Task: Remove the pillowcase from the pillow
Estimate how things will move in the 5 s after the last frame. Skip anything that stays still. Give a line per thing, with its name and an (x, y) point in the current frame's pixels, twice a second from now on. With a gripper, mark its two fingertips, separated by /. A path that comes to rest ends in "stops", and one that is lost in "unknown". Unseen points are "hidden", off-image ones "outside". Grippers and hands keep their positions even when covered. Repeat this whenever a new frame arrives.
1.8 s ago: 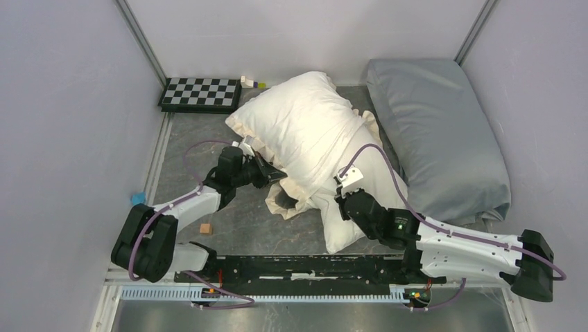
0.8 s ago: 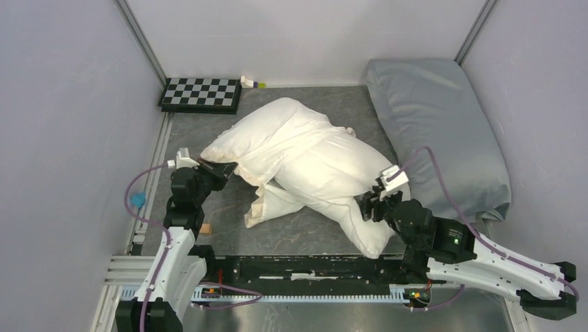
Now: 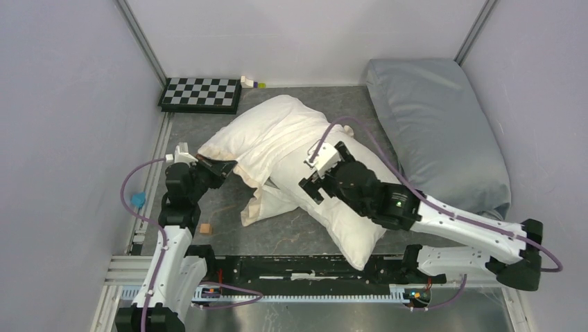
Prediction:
white pillow: (312, 172) (317, 179) (320, 184) (323, 187) (321, 187) (320, 185) (320, 185) (322, 188) (324, 190) (324, 189) (326, 185)
cream ruffled pillowcase: (269, 149) (275, 149) (275, 157) (274, 162) (263, 169) (252, 174) (250, 174) (252, 174) (255, 174) (256, 174) (263, 168)
robot's left gripper: (234, 161)/(234, 161) (226, 151)/(242, 142) (265, 147)/(289, 150) (285, 151)/(308, 162) (255, 134)/(267, 135) (249, 141)/(256, 140) (245, 140)/(262, 136) (234, 168)/(256, 165) (240, 202)/(263, 201) (251, 207)/(276, 209) (253, 205)/(261, 204)
robot's right gripper: (307, 179)/(329, 156) (311, 185)/(326, 171) (316, 185)/(316, 185) (317, 188)/(317, 188) (323, 189)/(323, 189) (336, 186)/(338, 184) (313, 186)/(333, 162) (306, 201)/(321, 176) (311, 188)/(311, 188) (312, 187)/(312, 187) (324, 179)/(324, 179)

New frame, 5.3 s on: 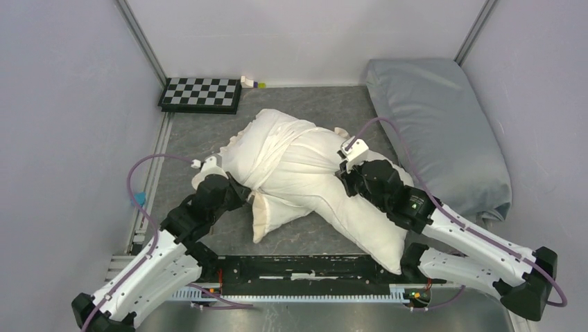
white pillow: (326, 183) (331, 181) (333, 184) (333, 184) (333, 185) (334, 187) (338, 189) (344, 187) stops
cream ruffled pillowcase: (266, 165) (268, 160) (268, 160) (266, 159) (266, 159) (268, 165) (270, 174) (269, 177) (257, 175) stops
robot's left gripper: (246, 189)/(247, 189) (238, 168)/(238, 167) (251, 161)/(251, 161) (251, 162)/(251, 162) (250, 163)/(250, 163) (246, 164)/(246, 164) (235, 155)/(235, 155) (230, 153)/(230, 153) (208, 155)/(213, 154) (208, 156)/(235, 154) (218, 167)/(242, 158)
robot's right gripper: (339, 171)/(339, 171) (353, 164)/(353, 164) (338, 169)/(342, 165) (300, 174)/(318, 147) (280, 192)/(293, 164) (300, 177)/(301, 176) (317, 177)/(317, 177) (350, 172)/(351, 172) (356, 167)/(356, 167) (336, 175)/(336, 174) (345, 172)/(345, 172)

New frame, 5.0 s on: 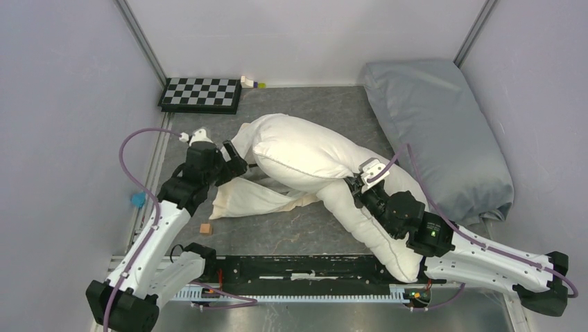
white pillow: (344, 185) (344, 186) (363, 175) (380, 161) (353, 163) (314, 159) (285, 171) stops
cream ruffled pillowcase: (254, 176) (254, 177) (250, 173) (245, 170) (239, 165) (228, 152) (217, 149) (214, 149) stops
robot's left gripper: (222, 174)/(245, 163) (234, 194)/(252, 178) (222, 189)/(222, 189) (193, 193)/(193, 193) (186, 156)/(186, 156) (199, 112)/(205, 89) (202, 124)/(216, 105) (212, 151)/(234, 143) (210, 153)/(234, 149) (209, 157)/(232, 154) (210, 152)/(234, 150)
robot's right gripper: (345, 172)/(345, 172) (347, 173)/(347, 173) (368, 167)/(368, 167) (422, 153)/(422, 153) (345, 144)/(345, 143) (290, 101)/(320, 89) (338, 120)/(369, 111) (384, 157)/(412, 155) (387, 164)/(414, 162) (392, 159)/(419, 159) (394, 158)/(422, 159)

